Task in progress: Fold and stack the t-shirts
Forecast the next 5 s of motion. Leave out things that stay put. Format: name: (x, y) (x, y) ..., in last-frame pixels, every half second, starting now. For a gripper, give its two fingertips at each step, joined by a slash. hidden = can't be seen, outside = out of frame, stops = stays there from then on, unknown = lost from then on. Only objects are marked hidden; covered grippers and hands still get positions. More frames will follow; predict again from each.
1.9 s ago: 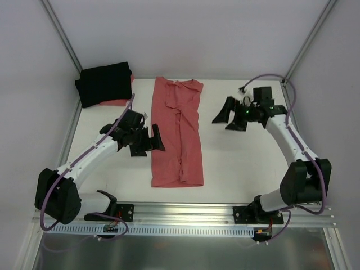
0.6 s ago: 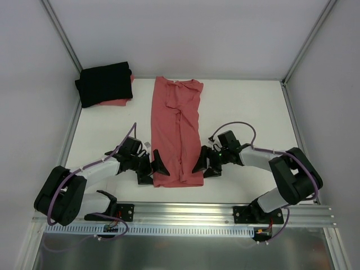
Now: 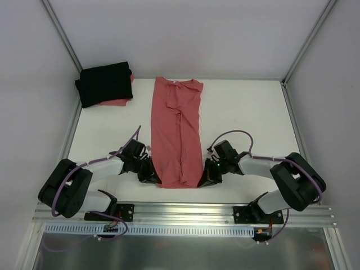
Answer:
red t-shirt: (177, 133) (178, 135) (179, 141) (180, 142) (180, 138) (180, 134) (180, 131) stops
robot's left gripper: (161, 182)/(161, 182) (158, 182)/(158, 182) (156, 186)/(156, 185) (155, 189)/(155, 189) (166, 169)/(167, 169) (173, 158)/(173, 157) (168, 154)/(169, 154) (164, 142)/(164, 142) (158, 138)/(170, 132) (150, 133)/(167, 125) (147, 165)/(163, 157)
robot's right gripper: (198, 186)/(198, 186) (201, 187)/(201, 187) (205, 194)/(205, 194) (207, 199)/(207, 199) (196, 182)/(196, 182) (192, 171)/(192, 171) (195, 154)/(195, 154) (194, 141)/(194, 141) (191, 132)/(198, 136) (190, 125)/(203, 132) (199, 155)/(214, 160)

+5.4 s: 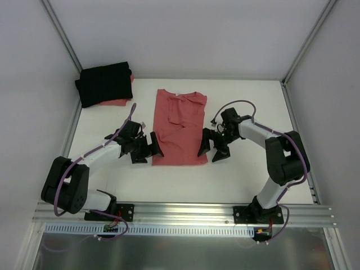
red t-shirt: (179, 129) (179, 129) (179, 129) (179, 129) (180, 131) (183, 136) (185, 141) (185, 145) (185, 140) (185, 132) (185, 127)
robot's left gripper: (147, 161)/(163, 155) (150, 154)/(165, 150) (150, 159)/(165, 155) (154, 164)/(169, 159) (163, 165)/(165, 164) (162, 168)/(163, 167) (159, 175)/(160, 175) (159, 178)/(160, 178) (169, 146)/(170, 146) (168, 130)/(169, 130) (165, 113)/(178, 102)
robot's right gripper: (198, 155)/(212, 160) (196, 155)/(208, 160) (193, 151)/(205, 158) (192, 153)/(203, 160) (199, 162)/(200, 162) (201, 167)/(201, 167) (205, 179)/(205, 179) (207, 183)/(207, 183) (209, 154)/(209, 154) (208, 137)/(208, 137) (202, 108)/(213, 117)

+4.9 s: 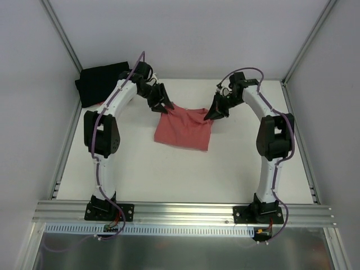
robot's left gripper: (167, 113)/(174, 108) (163, 111)/(175, 99) (163, 112)/(175, 102) (165, 129)/(177, 119) (158, 124)/(172, 117) (147, 128)/(158, 118) (152, 127)/(161, 117) (172, 141)/(182, 133) (168, 147)/(181, 140) (153, 135)/(168, 129) (152, 138)/(167, 131)
robot's right gripper: (205, 120)/(206, 120) (212, 95)/(223, 105) (201, 105)/(213, 113) (188, 124)/(201, 132) (189, 121)/(201, 128) (198, 108)/(211, 115) (185, 116)/(199, 123) (187, 121)/(201, 128) (193, 137)/(208, 143) (180, 149)/(195, 153) (171, 146)/(185, 149)

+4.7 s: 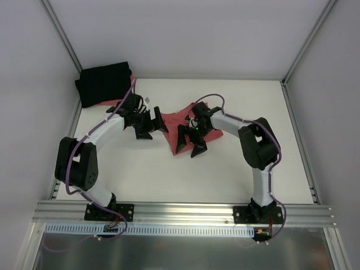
robot's left gripper: (152, 137)/(168, 131) (151, 138)/(166, 131) (148, 133)/(163, 127) (134, 125)/(151, 119) (133, 127)/(150, 122) (132, 129)/(149, 123) (129, 127)/(147, 122) (127, 128)/(145, 122) (146, 150)/(158, 139) (163, 133)/(171, 122) (167, 128)/(173, 115)
robot's right gripper: (176, 152)/(191, 156) (171, 145)/(186, 147) (179, 113)/(198, 106) (176, 142)/(192, 132) (172, 144)/(188, 134) (162, 148)/(178, 139) (166, 148)/(181, 139) (177, 143)/(177, 143) (178, 141)/(178, 141) (179, 133)/(179, 133) (179, 135)/(179, 135)

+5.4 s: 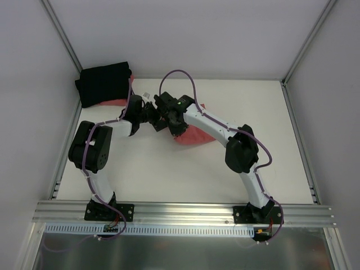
red t-shirt: (190, 125) (190, 127) (188, 129) (188, 129) (189, 129) (191, 129) (191, 129) (192, 130) (197, 134) (198, 136) (196, 133)
robot's left gripper: (172, 123)/(178, 110) (170, 133)/(178, 119) (165, 137)/(174, 123) (164, 138)/(174, 124) (167, 139)/(176, 124) (171, 139)/(180, 124) (178, 132)/(178, 132) (177, 133)/(177, 133) (181, 141)/(181, 141) (177, 147)/(178, 146) (175, 131)/(175, 131)
robot's right gripper: (178, 135)/(179, 135) (179, 139)/(179, 139) (179, 142)/(179, 142) (180, 142)/(180, 142) (181, 142)/(182, 142) (184, 143)/(184, 143) (183, 144)/(183, 144) (183, 144)/(187, 142) (177, 115)/(195, 110) (187, 100)/(207, 96) (203, 96)/(226, 93)

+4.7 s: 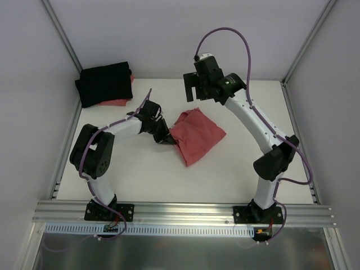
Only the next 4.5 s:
red t-shirt: (197, 136) (195, 131) (193, 128) (192, 128) (192, 128) (192, 128) (192, 128) (193, 128) (193, 128) (191, 124)
robot's left gripper: (176, 143)/(176, 143) (174, 127)/(174, 127) (160, 135)/(176, 129) (158, 141)/(174, 135) (157, 134)/(169, 127) (163, 128)/(172, 122) (168, 129)/(175, 122) (173, 128)/(181, 122) (177, 127)/(178, 126) (173, 118)/(174, 118)
robot's right gripper: (191, 96)/(211, 92) (209, 101)/(231, 98) (215, 114)/(237, 110) (216, 115)/(238, 112) (214, 114)/(236, 110) (213, 114)/(235, 110) (210, 115)/(232, 111) stops

